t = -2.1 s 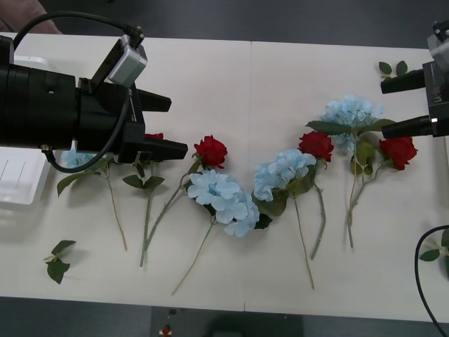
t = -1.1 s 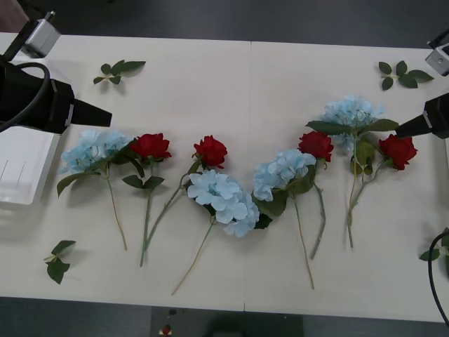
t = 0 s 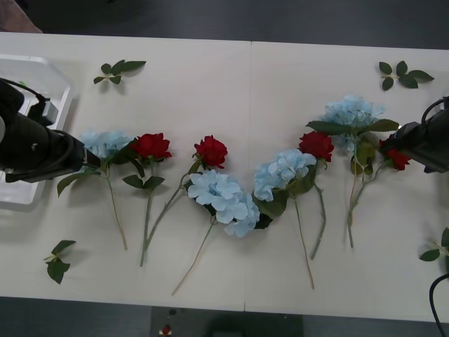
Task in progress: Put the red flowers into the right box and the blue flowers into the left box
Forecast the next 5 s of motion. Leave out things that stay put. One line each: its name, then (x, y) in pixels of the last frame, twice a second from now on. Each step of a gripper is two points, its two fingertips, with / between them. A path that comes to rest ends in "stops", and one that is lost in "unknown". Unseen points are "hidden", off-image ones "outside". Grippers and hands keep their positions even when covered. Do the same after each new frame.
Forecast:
blue hydrangea: (100, 178) (100, 178) (100, 178) (100, 178) (99, 178) (99, 179) (89, 171) (48, 129) (7, 87) (3, 86) (8, 131)
red rose: (379, 178) (379, 178) (379, 178) (379, 178) (379, 178) (379, 178) (379, 178) (381, 179) (383, 179) (395, 177) (446, 191)
left gripper: (100, 163)/(79, 161) (116, 170)/(90, 169) (127, 179)/(97, 177) (130, 181)/(98, 180) (126, 181)/(99, 179) (112, 178)/(104, 178) (107, 178)/(105, 178) outside outside outside outside
right gripper: (380, 148)/(397, 150) (367, 159)/(389, 161) (354, 166)/(380, 169) (354, 167)/(379, 171) (355, 168)/(380, 172) (358, 167)/(381, 170) (362, 169)/(381, 172) (367, 170)/(379, 172) (372, 171)/(376, 172) (385, 167)/(389, 168) outside

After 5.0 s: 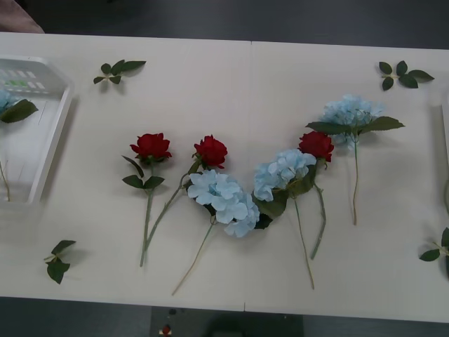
red rose: (148, 188) (148, 188) (148, 188) (148, 188) (148, 188) (148, 188) (148, 188) (146, 186) (145, 183) (165, 143) (198, 77)
left gripper: outside (31, 92)/(1, 97) (83, 141)/(55, 143) (136, 165)/(110, 167) (152, 172)/(126, 174) (159, 175)/(133, 176) (164, 176)/(139, 178) (158, 174)/(142, 175) (152, 172)/(144, 172) (169, 127)/(165, 128) (202, 55)/(197, 57)
right gripper: outside outside outside outside outside outside (350, 160)/(371, 161) (347, 163)/(369, 163) (344, 165)/(366, 165) (340, 165)/(362, 164) (336, 161)/(358, 161)

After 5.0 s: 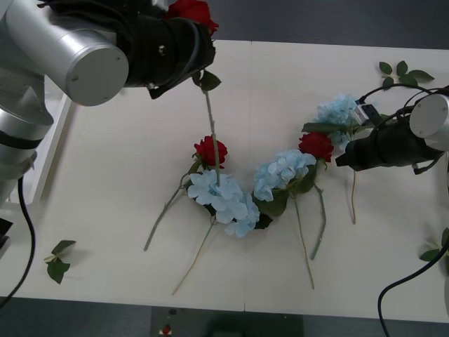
red rose: (198, 77) (314, 72) (335, 67) (336, 67) (336, 67) (336, 67) (334, 66) (360, 64) (431, 62) hidden hidden
left gripper: (202, 55)/(197, 57) (316, 46)/(311, 48) (340, 44)/(335, 46) (340, 43)/(335, 45) (340, 42)/(335, 45) (348, 35)/(334, 45) (370, 16)/(334, 46) (350, 17)/(311, 48) (239, 47)/(209, 67) (172, 115)/(148, 119) (177, 161)/(157, 161)
right gripper: (336, 161)/(358, 161) (366, 149)/(390, 143) (377, 145)/(386, 120) (363, 135)/(371, 120) (349, 125)/(357, 120) (340, 118)/(347, 118) (337, 114)/(343, 115) (369, 114)/(374, 115) (441, 110)/(445, 111) outside outside

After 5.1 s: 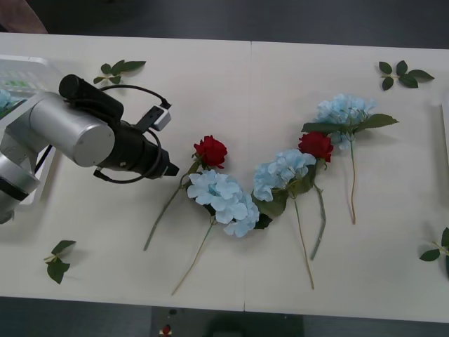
red rose: (189, 183) (189, 183) (189, 183) (190, 184) (193, 159) (232, 100) (305, 66) (346, 58) (354, 56) stops
left gripper: (178, 171)/(159, 170) (194, 178)/(175, 173) (197, 180)/(181, 174) (194, 178)/(185, 174) (193, 151)/(189, 150) (231, 87)/(226, 87) (300, 38)/(295, 39) (336, 17)/(331, 19) (344, 13)/(339, 15) (344, 13)/(339, 15) (346, 9)/(338, 15)
right gripper: outside outside outside outside (359, 148)/(380, 147) (348, 150)/(370, 148) (368, 133)/(382, 127) (400, 112)/(390, 98) (388, 94)/(370, 87) (364, 78)/(342, 79) (352, 74)/(340, 77)

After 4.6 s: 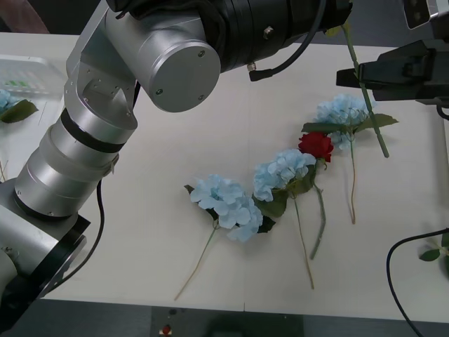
red rose: (354, 56) (354, 55) (354, 55) (367, 56) (421, 43) hidden hidden hidden hidden hidden hidden
left gripper: (344, 13)/(339, 15) (347, 8)/(338, 15) (349, 4)/(337, 16) (363, 0)/(331, 18) (269, 88)/(234, 97) (210, 169)/(182, 171) (182, 231)/(159, 227) (211, 240)/(188, 233) (227, 247)/(201, 237) (227, 246)/(205, 237) (221, 245)/(213, 241)
right gripper: (359, 74)/(337, 78) (350, 74)/(341, 77) (341, 74)/(345, 76) (364, 84)/(368, 85) outside outside outside outside outside (409, 145)/(431, 144) (347, 162)/(370, 161)

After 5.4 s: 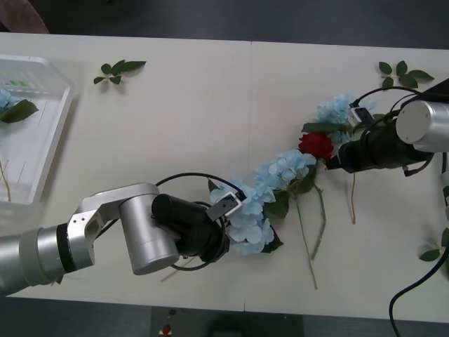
blue hydrangea: (229, 226) (170, 146) (101, 135) (32, 124) (4, 119) (4, 119) (4, 119) hidden hidden hidden (4, 119)
blue hydrangea: (349, 145) (349, 145) (350, 135) (352, 124) (342, 87) (310, 46) (266, 30) (253, 28) (242, 27) (192, 21) (141, 15)
left gripper: (217, 243)/(214, 240) (158, 160)/(154, 157) outside outside outside (64, 73)/(46, 80) (174, 82)/(145, 94) (247, 88)/(210, 102) (287, 83)/(246, 96) (229, 67)/(205, 76) (172, 51)/(164, 55)
right gripper: (327, 164)/(349, 163) (333, 166)/(355, 164) (344, 155)/(359, 154) (355, 144)/(363, 144) (348, 112)/(352, 114) (311, 68)/(315, 70) (267, 30)/(270, 33) (255, 13)/(257, 16) (255, 12)/(257, 17) (255, 9)/(256, 19) (255, 6)/(256, 22)

